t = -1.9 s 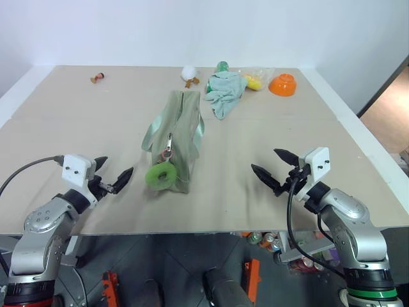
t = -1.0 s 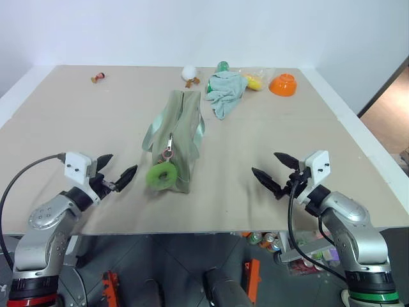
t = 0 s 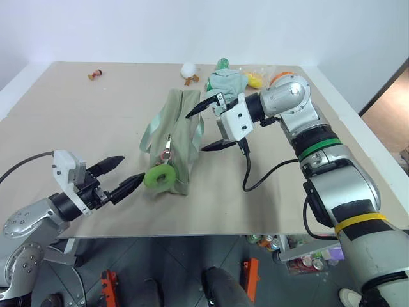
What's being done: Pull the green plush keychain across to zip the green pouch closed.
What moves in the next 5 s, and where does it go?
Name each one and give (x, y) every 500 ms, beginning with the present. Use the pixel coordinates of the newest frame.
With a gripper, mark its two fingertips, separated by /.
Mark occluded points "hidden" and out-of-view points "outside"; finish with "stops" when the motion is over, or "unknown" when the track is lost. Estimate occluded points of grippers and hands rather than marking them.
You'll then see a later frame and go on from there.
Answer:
green zippered pouch: (176, 139) (174, 139) (175, 139) (180, 138) (191, 136) (202, 139) (223, 136) (231, 140) (236, 144) (238, 143) (239, 143)
green plush keychain: (160, 177) (159, 177) (161, 177) (163, 173) (173, 165) (187, 169) (202, 159) (205, 164) (207, 169) (210, 169) (210, 169)
left gripper: (125, 157)/(146, 173) (132, 150)/(153, 167) (135, 146)/(155, 164) (136, 142)/(156, 159) (141, 140)/(161, 158) (140, 139)/(158, 157) (141, 138)/(159, 156) (146, 139)/(163, 157) (160, 137)/(175, 159) (166, 133)/(181, 156) (168, 135)/(183, 157)
right gripper: (185, 118)/(200, 150) (178, 116)/(194, 145) (183, 122)/(193, 134) (193, 124)/(198, 130) (208, 123)/(212, 127) (219, 123)/(223, 127) (238, 117)/(241, 121) (238, 121)/(242, 137) (240, 111)/(244, 145) (265, 106)/(259, 142) (288, 102)/(273, 134)

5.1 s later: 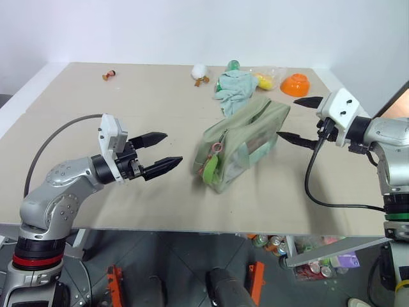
green zippered pouch: (240, 143) (238, 142) (234, 142) (234, 142) (237, 146) (237, 148) (240, 148) (241, 148) (229, 148) (217, 149) (208, 150)
green plush keychain: (210, 169) (209, 168) (205, 167) (204, 165) (183, 151) (180, 147) (181, 146) (181, 146) (169, 144) (158, 141) (147, 138)
left gripper: (168, 135)/(183, 157) (167, 139)/(183, 160) (164, 136)/(181, 156) (169, 137)/(183, 158) (166, 131)/(181, 154) (167, 132)/(181, 155) (167, 136)/(181, 160) (166, 141)/(178, 166) (161, 138)/(175, 162) (156, 134)/(171, 157) (145, 129)/(162, 150)
right gripper: (293, 102)/(276, 132) (281, 97)/(267, 124) (270, 106)/(265, 116) (271, 112)/(268, 119) (269, 115)/(266, 120) (260, 132)/(258, 138) (281, 109)/(263, 136) (304, 118)/(284, 140) (288, 125)/(273, 141) (273, 132)/(263, 143) (261, 139)/(255, 145)

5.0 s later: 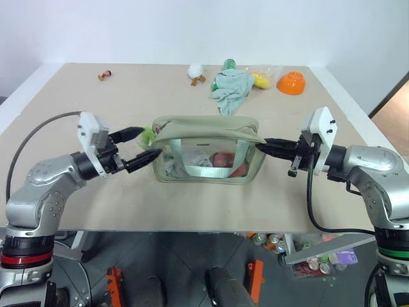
green plush keychain: (147, 138) (150, 139) (151, 135) (156, 124) (177, 98) (194, 120) (188, 119) (182, 119) stops
left gripper: (145, 129)/(162, 150) (132, 124)/(152, 140) (141, 127)/(151, 136) (151, 120)/(153, 123) (169, 88)/(170, 93) (189, 111)/(190, 119) (177, 104)/(182, 123) (165, 98)/(175, 127) (155, 110)/(169, 137) (154, 129)/(170, 152) (156, 138)/(171, 156)

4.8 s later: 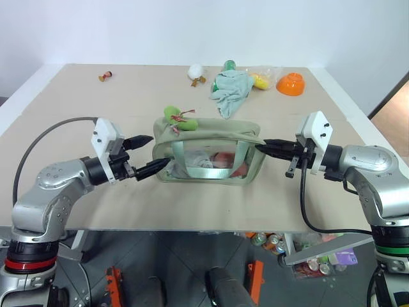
green zippered pouch: (208, 151) (208, 151) (209, 151) (212, 150) (215, 149) (216, 149) (216, 148) (215, 147) (216, 147) (217, 151) (217, 151)
green plush keychain: (180, 119) (179, 119) (179, 118) (180, 117) (182, 116) (183, 116) (210, 113) (255, 107) (299, 116) (307, 134) (294, 149)
left gripper: (154, 138)/(171, 159) (158, 138)/(170, 152) (162, 138)/(168, 146) (166, 138)/(168, 142) (167, 138)/(170, 142) stops
right gripper: (261, 140)/(255, 146) (272, 128)/(261, 142) (282, 115)/(266, 138) (242, 97)/(224, 129) (187, 87)/(172, 122) (184, 99)/(173, 124) (213, 106)/(206, 121) (260, 106)/(253, 115) (304, 118)/(299, 122) (312, 138)/(307, 141) (297, 153)/(292, 156)

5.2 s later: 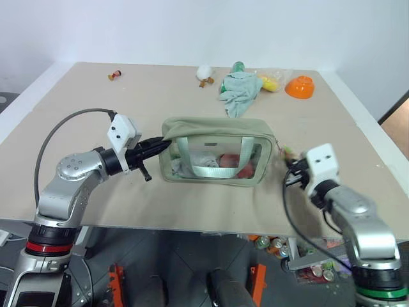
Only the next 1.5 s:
green plush keychain: (289, 155) (276, 163) (275, 162) hidden
left gripper: (169, 138)/(172, 142) (169, 136)/(172, 141) (152, 129)/(164, 139) (129, 120)/(151, 134)
right gripper: (291, 159)/(286, 162) (275, 164)/(270, 166) (287, 153)/(274, 160) (302, 143)/(277, 157)

